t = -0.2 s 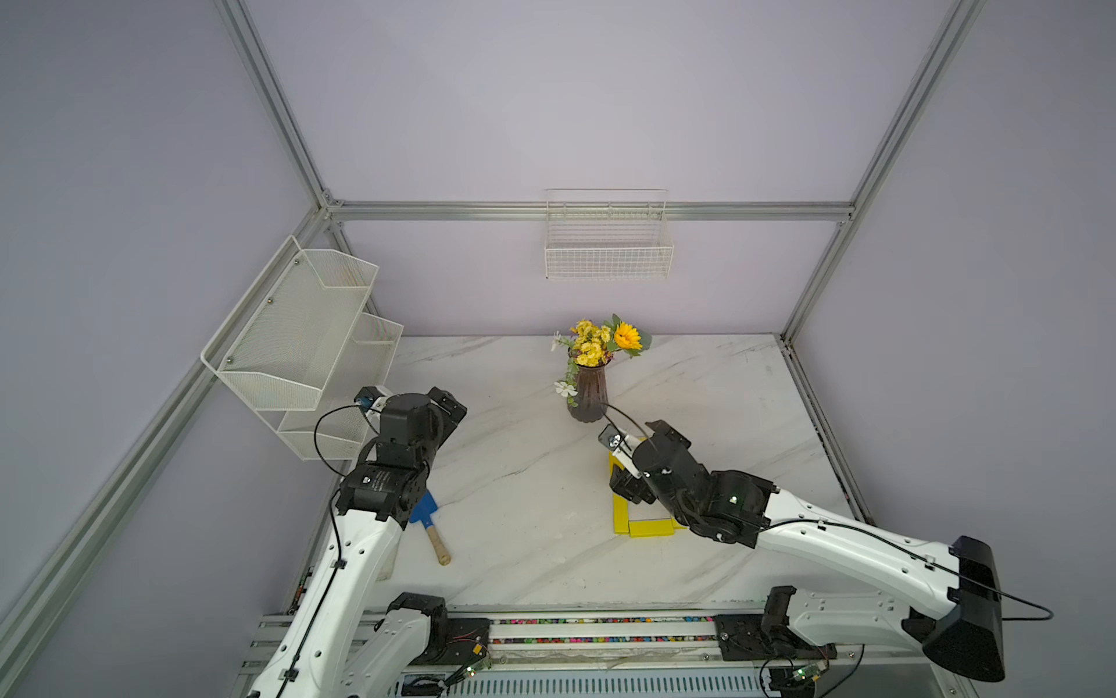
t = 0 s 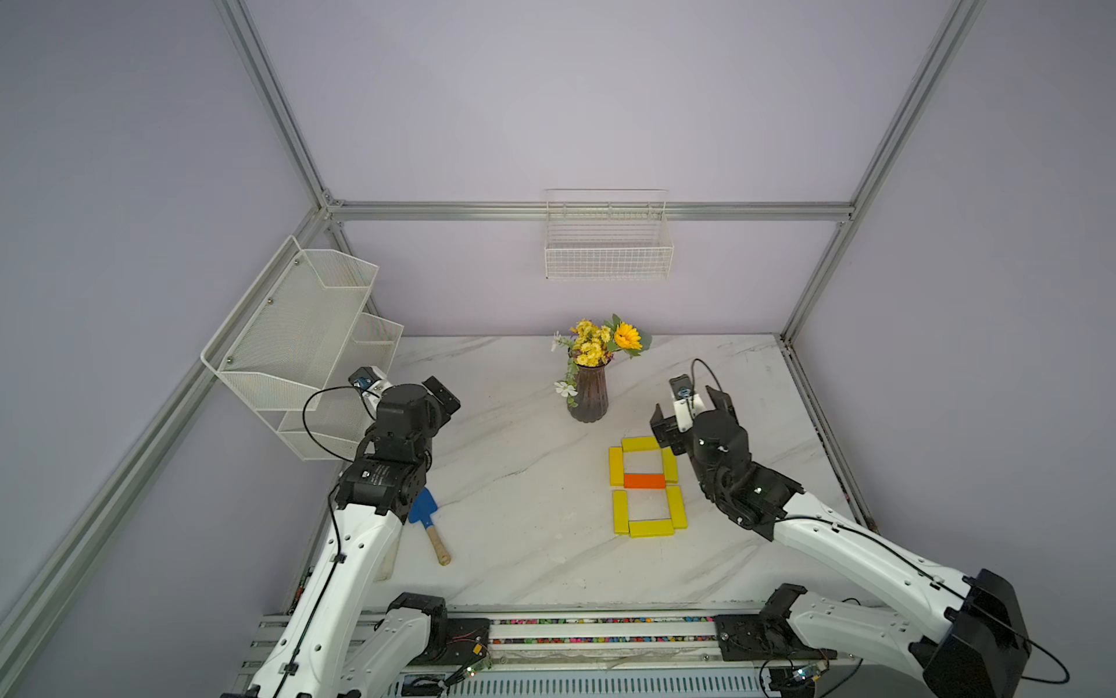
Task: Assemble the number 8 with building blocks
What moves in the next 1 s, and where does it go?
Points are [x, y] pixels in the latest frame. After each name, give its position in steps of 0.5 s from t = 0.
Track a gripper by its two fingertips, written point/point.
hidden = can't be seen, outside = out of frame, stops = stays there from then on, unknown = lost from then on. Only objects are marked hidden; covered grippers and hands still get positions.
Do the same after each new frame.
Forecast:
robot's left gripper: [396, 415]/[437, 382] [391, 429]/[438, 411] [402, 429]/[445, 417]
robot's right gripper: [659, 406]/[705, 390] [726, 416]/[768, 418] [732, 412]/[772, 418]

